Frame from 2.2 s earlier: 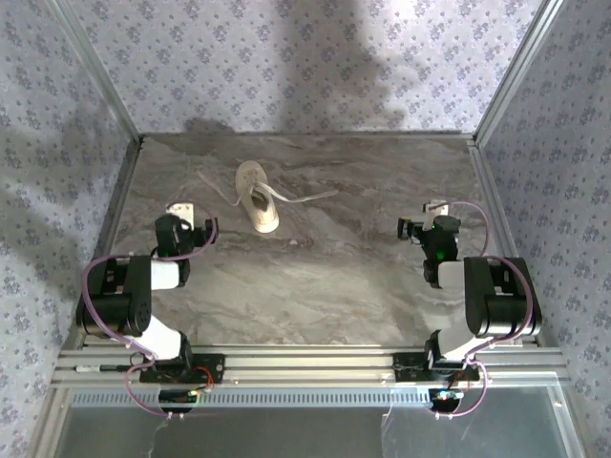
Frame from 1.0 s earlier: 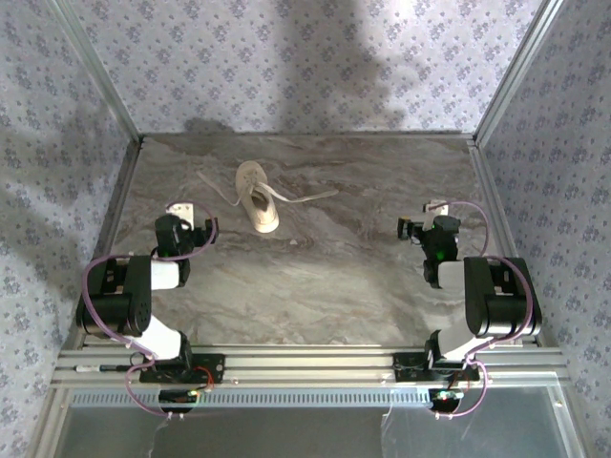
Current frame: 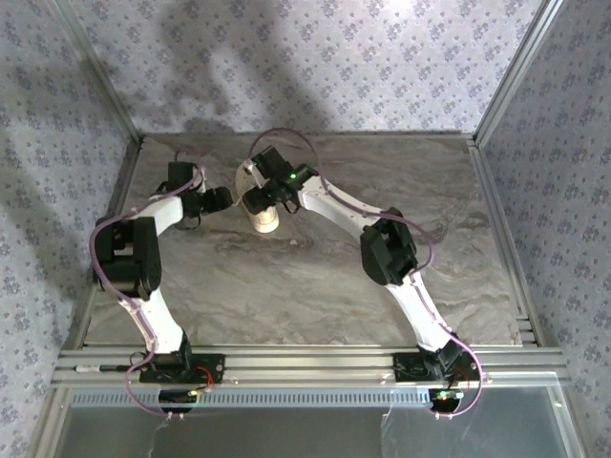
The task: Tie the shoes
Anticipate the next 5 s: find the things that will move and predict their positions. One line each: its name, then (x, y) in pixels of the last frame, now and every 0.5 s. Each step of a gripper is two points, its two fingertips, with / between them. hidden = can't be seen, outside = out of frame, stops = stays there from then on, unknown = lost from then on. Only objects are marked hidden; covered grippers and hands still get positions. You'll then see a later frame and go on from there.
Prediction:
beige canvas shoe: (257, 197) (259, 196) (268, 210) (294, 244) (300, 254) stops
flat cream shoelace: (264, 192) (265, 193) (270, 201) (288, 227) (293, 235) (292, 236) (293, 237) (296, 241) stops
robot's left gripper: (207, 206)/(228, 199) (218, 209)/(238, 202) (224, 211)/(245, 205) (264, 242)/(284, 240) (239, 231)/(262, 227) (239, 239)/(261, 236) (247, 232)/(247, 232) (253, 211)/(253, 211) (239, 211)/(255, 212) (236, 224)/(253, 218) (243, 225)/(247, 224)
robot's right gripper: (253, 201)/(273, 188) (265, 203)/(274, 199) (278, 216)/(279, 215) (304, 267)/(308, 266) (296, 251)/(316, 249) (315, 215)/(335, 214) (330, 216)/(334, 216) (351, 233)/(351, 233) (349, 222)/(349, 222) (335, 228)/(335, 228) (336, 226)/(336, 226)

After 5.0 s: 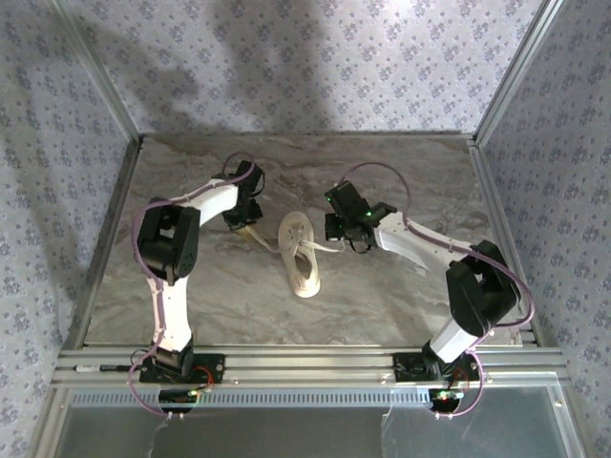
flat cream shoelace: (296, 242) (300, 240) (326, 244) (321, 252) (317, 260) (313, 266) stops
robot's left gripper: (243, 225)/(246, 224) (248, 206)/(248, 206) (335, 242)/(335, 242) (343, 240)/(354, 257) (229, 228)/(250, 231) (242, 265)/(254, 255) (259, 271)/(268, 254) (270, 266)/(276, 255) (267, 260)/(267, 260) (277, 275)/(277, 275) (282, 278)/(282, 278)
robot's right gripper: (336, 226)/(336, 226) (349, 221)/(349, 221) (347, 210)/(347, 210) (339, 208)/(339, 208) (289, 245)/(289, 245) (285, 267)/(285, 267) (271, 267)/(271, 267) (269, 273)/(269, 273) (285, 275)/(290, 266) (302, 255)/(308, 250) (285, 250)/(291, 245)

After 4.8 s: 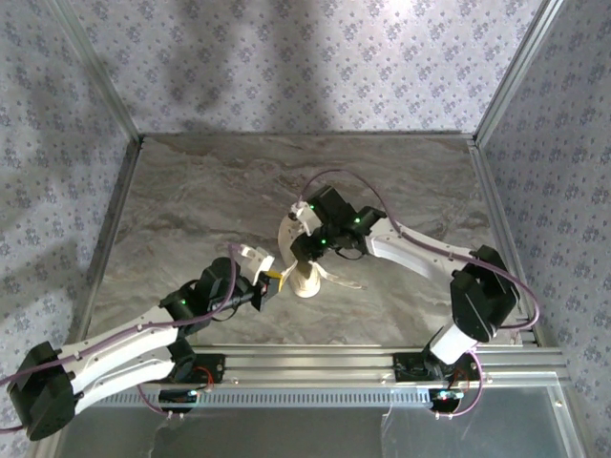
robot's left gripper: (282, 278)/(282, 278) (281, 278)/(281, 278) (278, 275)/(278, 275) (281, 272)/(281, 272) (291, 258)/(291, 258) (292, 253)/(292, 253) (295, 248)/(295, 248) (296, 248)/(296, 248) (296, 242)/(296, 242) (300, 243)/(300, 243) (297, 240)/(301, 243)
robot's right gripper: (294, 252)/(300, 247) (288, 256)/(294, 251) (292, 255)/(295, 251) (296, 247)/(296, 247) (296, 243)/(296, 243) (297, 242)/(297, 242) (295, 237)/(300, 234) (304, 227)/(315, 226) (301, 231)/(312, 233) (300, 229)/(303, 229) (305, 222)/(305, 222)

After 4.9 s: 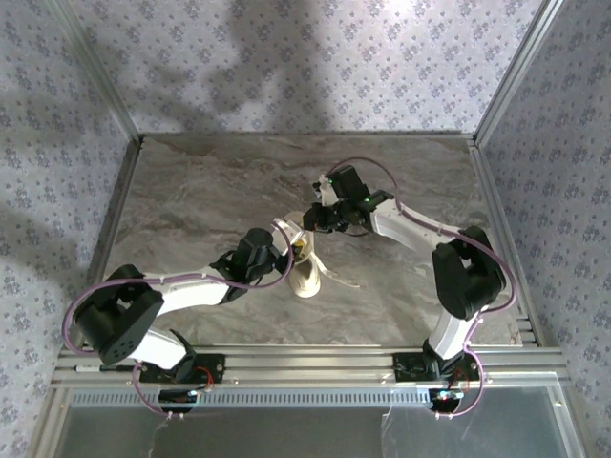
flat cream shoelace: (313, 257) (312, 255) (311, 254) (310, 253) (306, 251) (305, 250) (301, 248) (303, 241) (297, 241) (295, 244) (291, 248)
robot's left gripper: (299, 241)/(301, 243) (286, 233)/(297, 242) (285, 226)/(297, 234) (292, 219)/(292, 219) (278, 219)/(278, 219) (277, 219)/(277, 219) (274, 215)/(274, 215) (251, 211)/(251, 211) (214, 232)/(214, 232) (199, 246)/(199, 246) (193, 254)/(193, 254)
robot's right gripper: (304, 225)/(304, 225) (308, 214)/(308, 214) (289, 208)/(289, 208) (285, 211)/(290, 208) (336, 262)/(352, 251) (328, 274)/(338, 255) (316, 264)/(318, 262) (342, 254)/(342, 254) (365, 252)/(365, 252) (375, 263)/(375, 262) (377, 261)/(377, 261)

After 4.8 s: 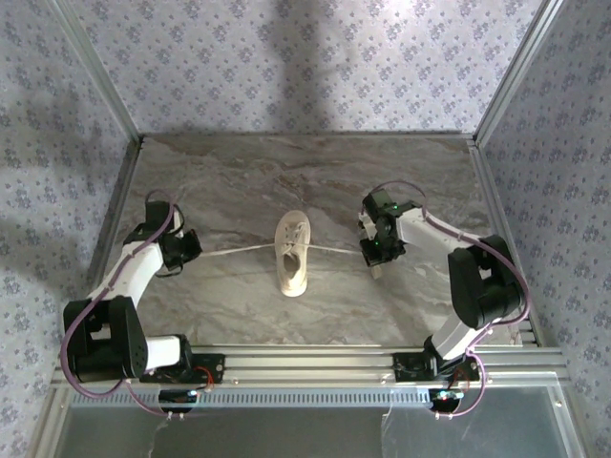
robot's left gripper: (194, 252)/(194, 252) (192, 259)/(192, 259) (188, 266)/(188, 266) (186, 270)/(192, 267) (207, 254)/(219, 252) (246, 253)/(256, 260) (249, 256)/(258, 263) (247, 261)/(255, 266) (252, 246)/(252, 246) (265, 227)/(265, 227) (267, 229)/(267, 229)
robot's right gripper: (374, 261)/(374, 261) (378, 259)/(378, 259) (378, 258)/(378, 258) (364, 259)/(370, 255) (350, 256)/(360, 246) (335, 263)/(346, 253) (337, 263)/(348, 253) (337, 258)/(348, 248) (337, 246)/(349, 238) (305, 248)/(315, 239) (276, 244)/(284, 234)

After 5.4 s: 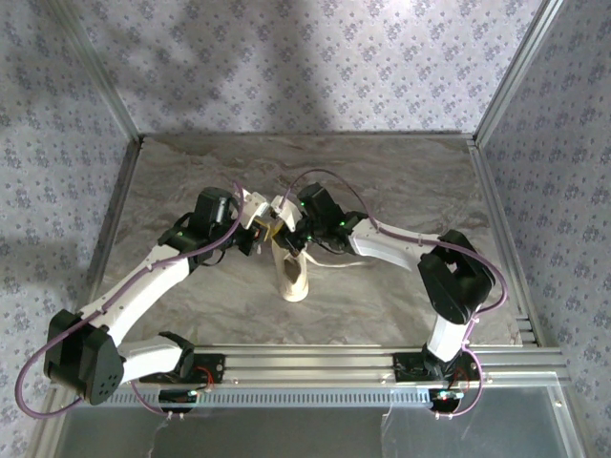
flat cream shoelace: (300, 250) (301, 250) (301, 250) (301, 250) (301, 250) (302, 250) (303, 250) (305, 250) (301, 242) (282, 236) (285, 240)
robot's left gripper: (267, 229)/(267, 229) (255, 231)/(264, 237) (264, 224)/(272, 232) (269, 224)/(277, 232) (277, 226)/(277, 226) (279, 227)/(279, 227) (282, 227)/(282, 227) (282, 228)/(282, 228) (293, 236)/(293, 236) (290, 241)/(290, 241) (280, 233)/(280, 233)
robot's right gripper: (273, 237)/(273, 237) (276, 236)/(276, 236) (276, 237)/(276, 237) (276, 237)/(276, 237) (276, 237)/(277, 236) (305, 233)/(315, 225) (352, 257)/(372, 261) (363, 261)/(369, 263) (322, 186)/(322, 186) (233, 205)/(242, 202) (286, 186)/(300, 181)

